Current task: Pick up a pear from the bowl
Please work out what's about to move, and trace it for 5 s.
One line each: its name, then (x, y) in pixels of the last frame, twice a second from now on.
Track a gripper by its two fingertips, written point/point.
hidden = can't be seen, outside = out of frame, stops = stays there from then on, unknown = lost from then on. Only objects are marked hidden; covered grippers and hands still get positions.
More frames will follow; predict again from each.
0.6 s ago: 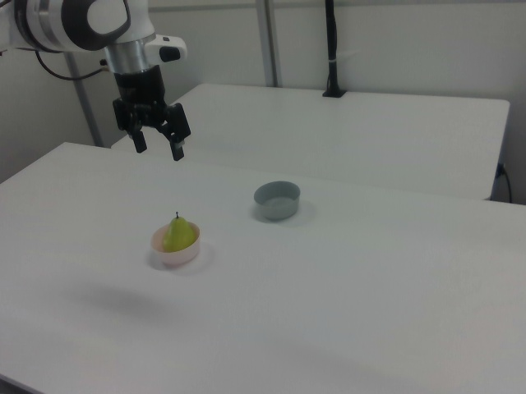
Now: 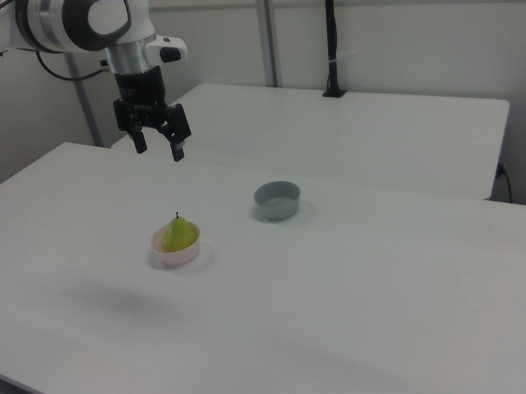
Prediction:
green pear: (178, 236) (178, 236) (178, 236) (178, 236) (178, 236) (178, 235) (179, 235) (179, 235) (180, 231) (182, 220) (184, 210)
gripper: (179, 159)/(145, 152) (180, 159)/(146, 153) (187, 165)/(151, 161) (186, 190)/(150, 188) (192, 218)/(158, 217) (191, 229)/(159, 229) (187, 232)/(166, 233) (186, 232)/(166, 232) (185, 227)/(166, 228) (183, 220)/(164, 220) (185, 204)/(166, 205)

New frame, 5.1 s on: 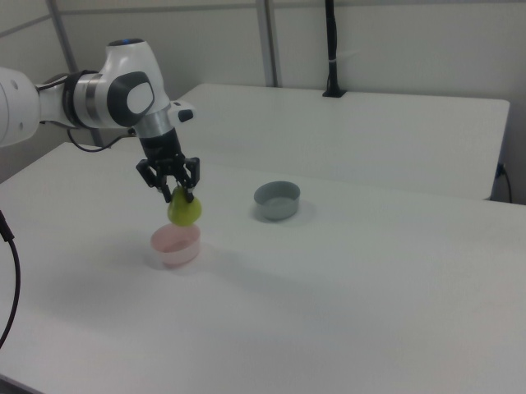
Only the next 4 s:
green pear: (184, 208) (216, 225) (247, 243) (273, 258) stops
gripper: (189, 202)/(170, 202) (233, 210)/(213, 209) (274, 236)/(254, 234) (281, 251)/(262, 250) (290, 243)/(253, 242) (256, 207)/(219, 206) (195, 170)/(159, 169) (177, 166)/(143, 162) (179, 167)/(145, 163)

